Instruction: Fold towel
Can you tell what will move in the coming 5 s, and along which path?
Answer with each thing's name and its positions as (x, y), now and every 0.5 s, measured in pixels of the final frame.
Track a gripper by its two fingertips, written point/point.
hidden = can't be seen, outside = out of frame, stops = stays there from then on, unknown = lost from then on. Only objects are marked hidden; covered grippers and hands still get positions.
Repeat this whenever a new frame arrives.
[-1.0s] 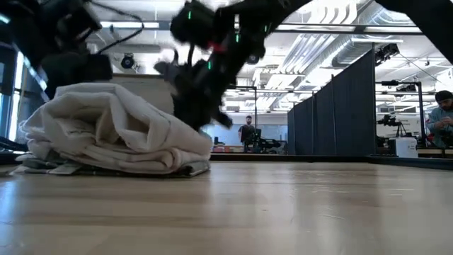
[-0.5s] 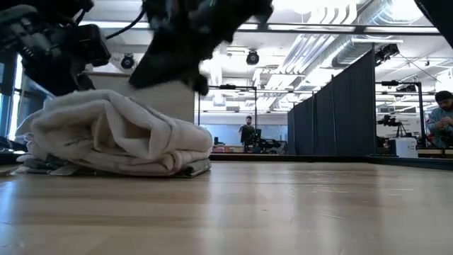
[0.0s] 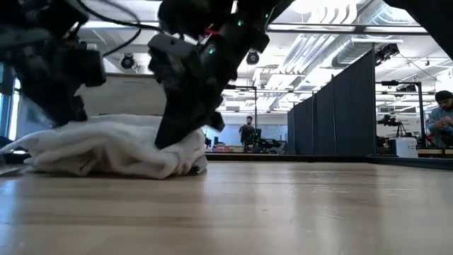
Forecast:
white folded towel: (110, 147) (110, 145) (127, 138) stops
dark patterned folded towel: (113, 167) (113, 166) (129, 165) stops
left gripper: (72, 137)/(76, 135) (105, 120)/(110, 119) (109, 125)/(113, 124) (135, 64)/(137, 62) (134, 17)/(135, 14) (124, 33)/(125, 30) (111, 51)/(112, 47) (106, 45)/(106, 41) (94, 42)/(94, 37) stops
right gripper: (156, 146)/(159, 149) (175, 115)/(178, 118) (201, 112)/(204, 114) (207, 58)/(210, 60) outside (386, 5)/(386, 8) (390, 16)/(391, 20) (386, 12)/(387, 16) (379, 31)/(380, 35) (375, 45)/(376, 48) (374, 46)/(375, 50)

